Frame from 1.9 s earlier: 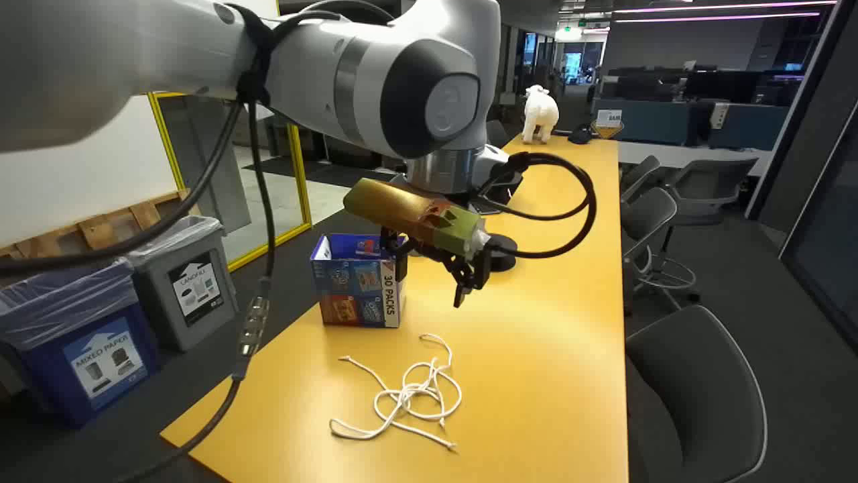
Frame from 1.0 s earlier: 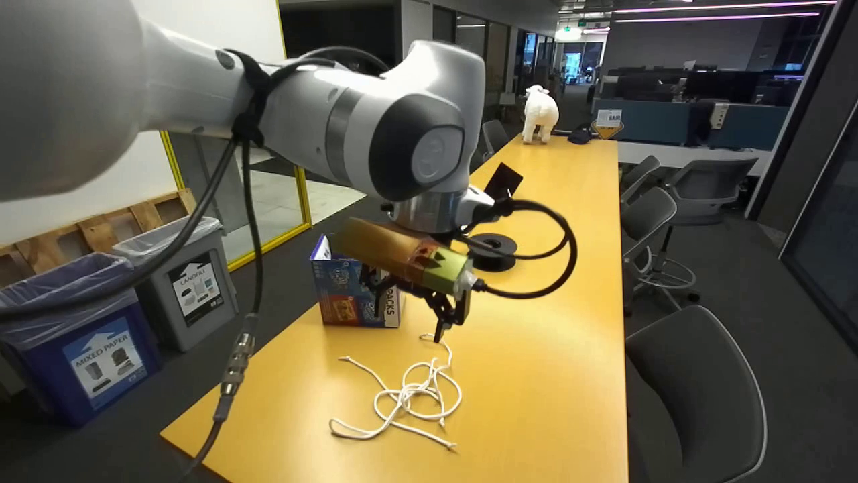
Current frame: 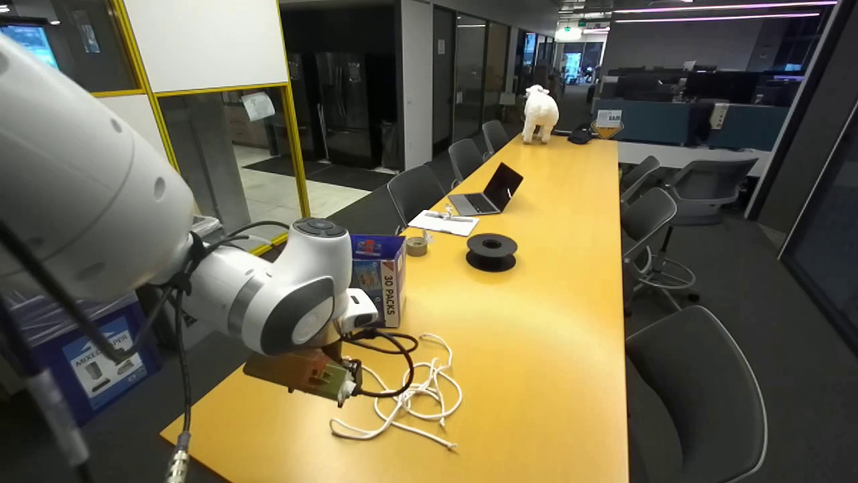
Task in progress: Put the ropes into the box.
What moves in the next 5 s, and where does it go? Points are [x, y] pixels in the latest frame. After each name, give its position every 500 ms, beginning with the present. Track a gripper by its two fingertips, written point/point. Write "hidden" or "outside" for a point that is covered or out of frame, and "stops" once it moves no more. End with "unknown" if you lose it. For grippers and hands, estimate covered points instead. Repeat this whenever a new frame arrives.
gripper: [342, 401]/[296, 389] [341, 409]/[302, 401] [382, 410]/[348, 404] [391, 394]/[359, 391] [411, 383]/[379, 385] [425, 403]/[391, 402] [425, 411]/[390, 404] [419, 411]/[384, 401] [416, 410]/[382, 401] [413, 410]/[386, 404] [402, 406]/[396, 404]

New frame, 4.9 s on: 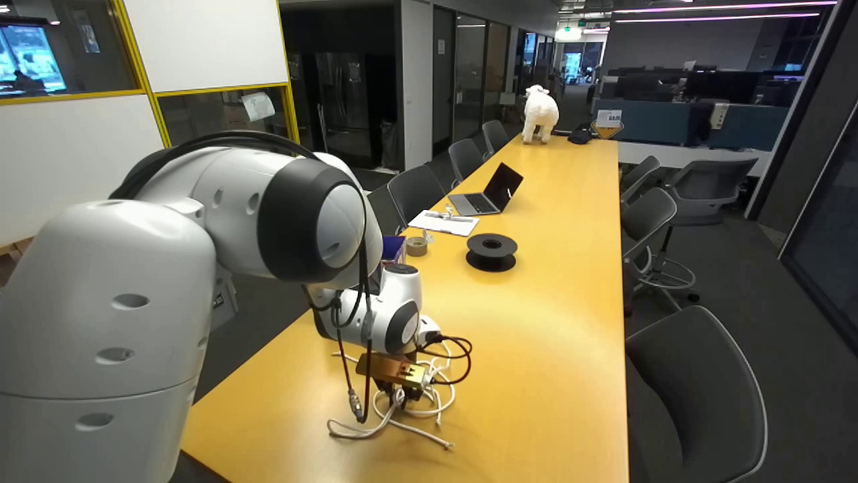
tangled white ropes: [404, 394] [397, 391] [383, 371] [353, 316] [346, 285] [340, 254] [341, 250] [349, 267] [351, 280] stops
gripper: [405, 407]/[393, 404] [401, 405]/[397, 404] [374, 365]/[370, 364] [333, 283]/[330, 282] [301, 226]/[299, 224] [313, 197]/[311, 195] [351, 209]/[350, 206] [361, 249]/[360, 247] [364, 268]/[362, 267] [363, 268]/[356, 260] [363, 244]/[347, 231]

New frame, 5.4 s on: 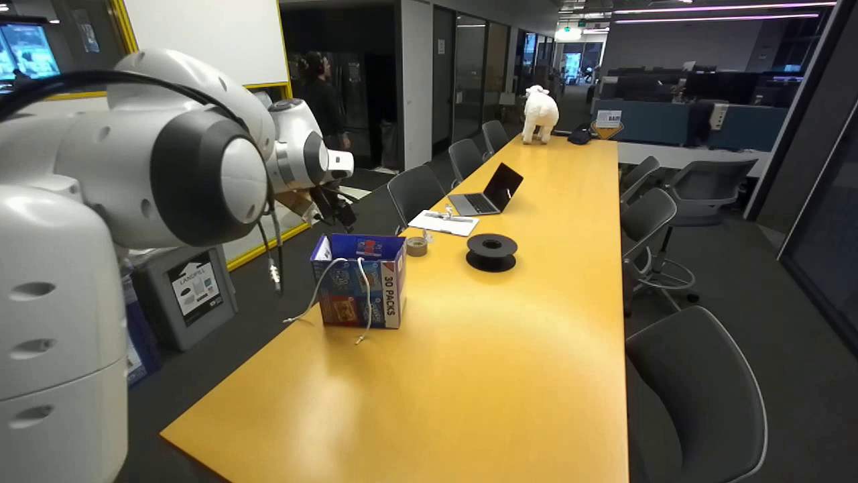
gripper: [352, 230]/[330, 217] [297, 266]/[272, 248] [240, 330]/[218, 306] [208, 351]/[193, 323] [219, 355]/[205, 329] [235, 327]/[217, 303] [246, 337]/[229, 315] [282, 338]/[266, 318] [311, 313]/[296, 295] [329, 315]/[314, 299] [330, 310]/[315, 297]

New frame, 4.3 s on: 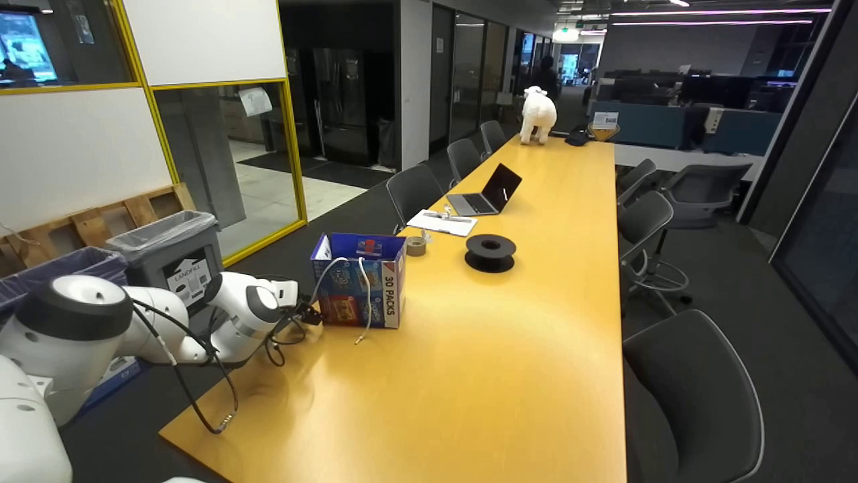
tangled white ropes: [353, 286] [354, 285] [355, 284] [355, 284] [355, 284] [360, 283] [368, 273] [372, 265] [376, 260] stops
blue snack box: [359, 280] [363, 278] [366, 276] [366, 276] [366, 276] [369, 276] [377, 270] stops
gripper: [326, 315]/[311, 299] [329, 312]/[314, 297] [331, 309]/[322, 302] [321, 306]/[318, 304] [324, 295]/[321, 294] [341, 279]/[339, 278] [361, 245]/[360, 244] [374, 214]/[373, 213] [389, 206]/[388, 204] [394, 203]/[393, 202] [393, 193]/[393, 192]

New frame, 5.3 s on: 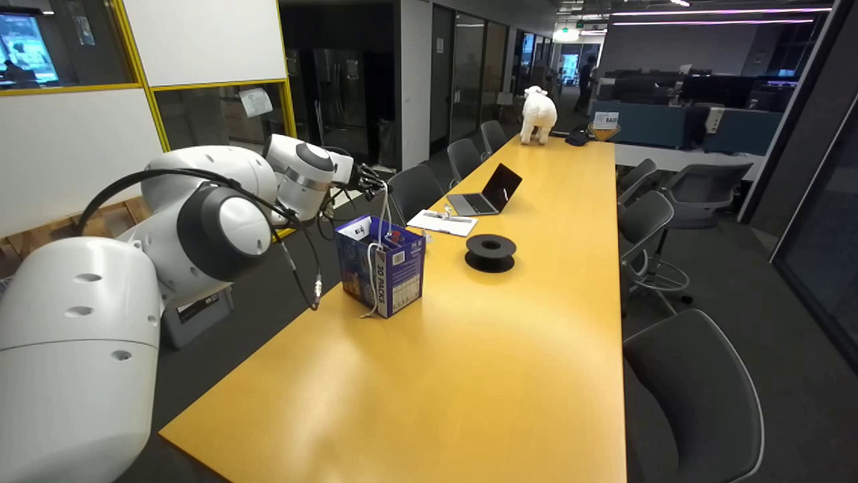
tangled white ropes: [378, 252] [376, 261] [376, 274] stops
gripper: [391, 189]/[391, 188] [387, 206]/[386, 205] [373, 238]/[367, 229] [370, 219]/[355, 206] [355, 219]/[333, 210] [353, 269]/[326, 261] [354, 310]/[327, 300] [356, 309]/[333, 294] [359, 307]/[339, 291] [371, 305]/[352, 290] [383, 303]/[364, 290]

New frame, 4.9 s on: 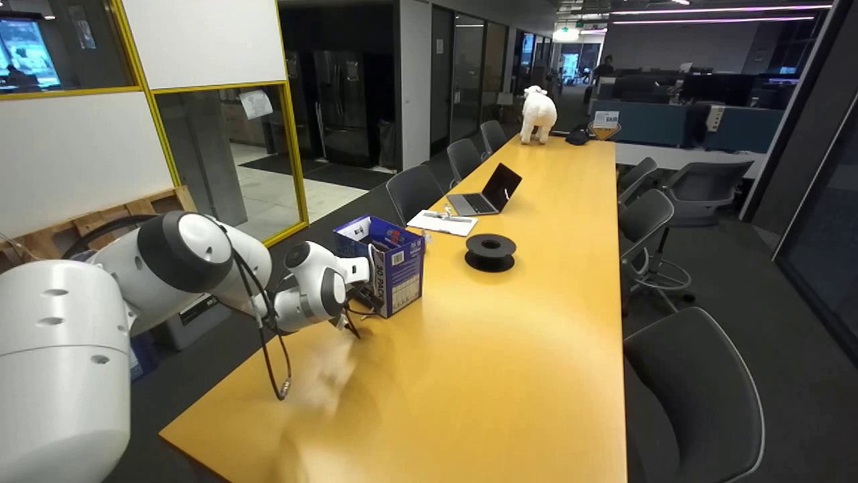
tangled white ropes: [377, 278] [377, 278] [379, 276] [381, 274] [381, 271] [379, 265] stops
gripper: [381, 303]/[362, 290] [387, 303]/[369, 290] [387, 301]/[379, 296] [388, 298]/[386, 297] [401, 264]/[398, 263] [402, 213]/[400, 212] [379, 210]/[378, 208] [365, 239]/[364, 238] [366, 236]/[365, 235] stops

